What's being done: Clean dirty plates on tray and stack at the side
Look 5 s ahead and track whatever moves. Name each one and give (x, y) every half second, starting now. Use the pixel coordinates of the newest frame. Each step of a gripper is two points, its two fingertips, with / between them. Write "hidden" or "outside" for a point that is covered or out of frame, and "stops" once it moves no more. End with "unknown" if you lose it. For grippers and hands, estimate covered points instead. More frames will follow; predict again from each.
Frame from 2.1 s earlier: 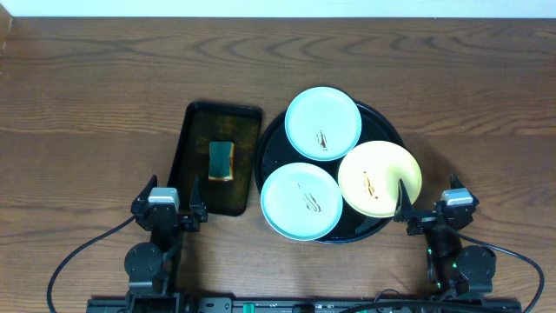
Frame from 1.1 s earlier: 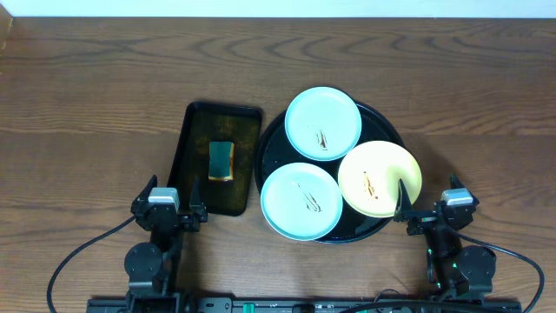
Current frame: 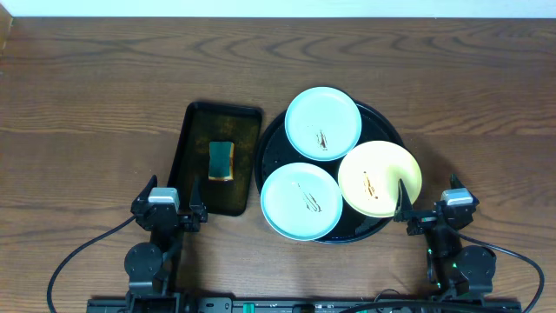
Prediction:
robot's left gripper: (157, 177)/(196, 179) (162, 187)/(199, 188) (159, 183)/(197, 183) (163, 175)/(201, 176) (174, 150)/(208, 148) (203, 154)/(230, 156) (213, 162)/(232, 164) (216, 162)/(227, 163) (206, 149)/(234, 152) (212, 159)/(236, 161) (223, 160)/(225, 160)
robot's right gripper: (400, 180)/(448, 175) (403, 180)/(449, 179) (402, 176)/(447, 178) (389, 170)/(431, 171) (399, 168)/(443, 172) stops

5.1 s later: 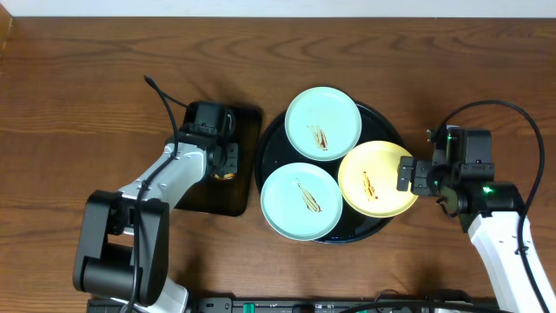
green and orange sponge: (223, 161) (224, 160) (224, 159) (223, 156) (223, 153) (219, 139) (215, 122) (211, 107) (209, 105) (208, 107) (213, 122)
robot's left gripper: (223, 160)/(225, 160) (222, 149)/(224, 149) (223, 160)/(224, 160) (220, 157)/(221, 157) (221, 151)/(223, 152) (220, 147)/(222, 147) (210, 125)/(212, 126) (207, 110)/(209, 110) (204, 108)/(206, 108) (203, 110)/(205, 110) (202, 122)/(204, 122)
robot's right gripper: (399, 167)/(443, 172) (399, 167)/(443, 172) (403, 169)/(447, 174) (406, 176)/(427, 179) (404, 177)/(417, 179) (409, 177)/(412, 178) (411, 178)/(411, 178) (409, 177)/(415, 178) (405, 177)/(418, 179) (406, 179)/(416, 180) (408, 181)/(408, 181)

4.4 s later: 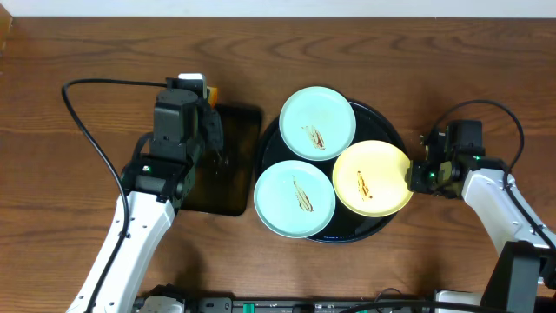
green and orange sponge: (208, 103) (212, 119) (216, 135) (220, 152) (223, 164) (239, 162) (302, 155) (358, 181) (359, 179) (359, 177) (361, 163)
robot's left gripper: (203, 109)/(205, 109) (202, 116)/(204, 117) (211, 136)/(213, 136) (217, 152)/(219, 152) (218, 163)/(220, 163) (235, 158)/(237, 158) (302, 141)/(303, 142) (366, 188)/(367, 189) (379, 207)/(380, 208) (366, 189)/(367, 190) (355, 166)/(356, 167)
robot's right gripper: (407, 178)/(417, 179) (407, 183)/(407, 183) (408, 181)/(408, 181) (404, 180)/(412, 182) (408, 184)/(408, 184) (410, 184)/(410, 184) (410, 184)/(410, 184) (410, 185)/(410, 185) (410, 185)/(410, 185) (410, 188)/(410, 188) (410, 191)/(410, 191)

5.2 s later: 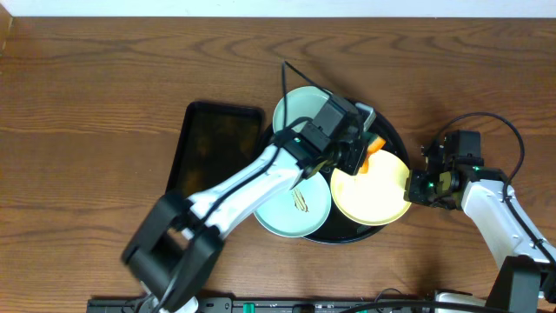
green and orange sponge: (367, 155) (372, 170) (359, 170) (305, 158) (235, 146) (218, 143) stops
yellow plate: (371, 187) (371, 187) (371, 187) (372, 187) (370, 186) (374, 182) (393, 158) (382, 146) (398, 142) (422, 139) (445, 138)
robot's left gripper: (365, 152)/(366, 153) (369, 164)/(371, 165) (357, 172)/(359, 173) (310, 162)/(311, 162) (228, 139)/(230, 139) (214, 139)/(216, 138) stops
robot's right gripper: (410, 191)/(410, 191) (410, 191)/(410, 191) (410, 191)/(410, 191) (407, 189)/(418, 192) (406, 190)/(413, 192) (409, 186)/(409, 186) (438, 151)/(438, 151) (414, 135)/(414, 135) (417, 129)/(417, 129) (427, 135)/(427, 135) (499, 152)/(499, 152)

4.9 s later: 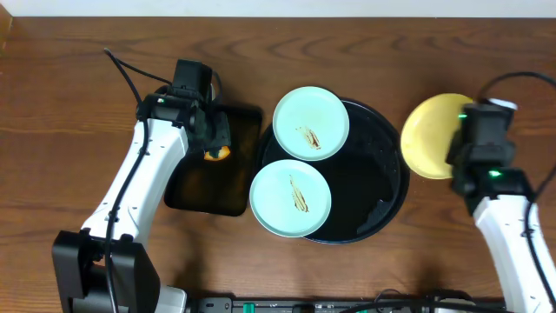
green and orange sponge: (217, 143) (217, 143) (217, 143) (217, 143) (217, 143) (219, 147) (222, 156) (225, 165) (226, 162) (225, 150) (223, 139)
yellow plate: (441, 136) (459, 142) (464, 147) (457, 150) stops
light blue plate with long smear: (290, 198) (290, 198) (290, 198) (290, 198) (291, 199) (300, 196) (320, 188) (340, 180) (348, 178) stops
robot's left gripper: (214, 139)/(216, 138) (214, 139)/(216, 138) (214, 139)/(216, 139) (214, 139)/(216, 139) (214, 139)/(216, 139) (214, 139)/(216, 139) (214, 140)/(216, 140) (224, 161)/(226, 161) (220, 167)/(222, 167) (223, 151)/(225, 151) (220, 135)/(222, 135)
robot's right gripper: (487, 144)/(487, 144) (514, 167)/(514, 167) (495, 150)/(507, 161) (390, 153)/(404, 157) (330, 192)/(341, 191) (329, 195)/(329, 195) (367, 178)/(367, 178) (386, 170)/(386, 170) stops

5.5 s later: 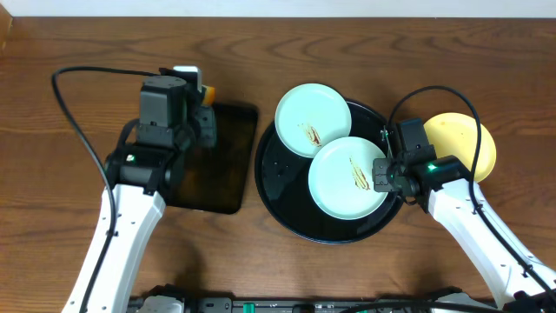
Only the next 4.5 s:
green and orange sponge: (203, 103) (200, 99) (200, 99) (223, 135) (268, 161) (328, 179) (345, 186) (349, 190) (343, 185) (333, 179)
light blue plate with long smear: (348, 178) (348, 178) (348, 179) (345, 184) (340, 188) (334, 192) stops
robot's left gripper: (197, 107)/(199, 107) (195, 104)/(197, 104) (195, 106)/(197, 106) (216, 146)/(218, 146) (272, 154)/(273, 154) (334, 177)/(335, 178) (350, 186)/(351, 186) (354, 191)/(355, 191) (344, 186)/(345, 186) (329, 175)/(331, 175)
robot's right gripper: (388, 172)/(388, 172) (388, 172)/(388, 172) (388, 173)/(388, 173) (387, 178)/(387, 178) (375, 186)/(375, 186) (370, 189)/(370, 189) stops

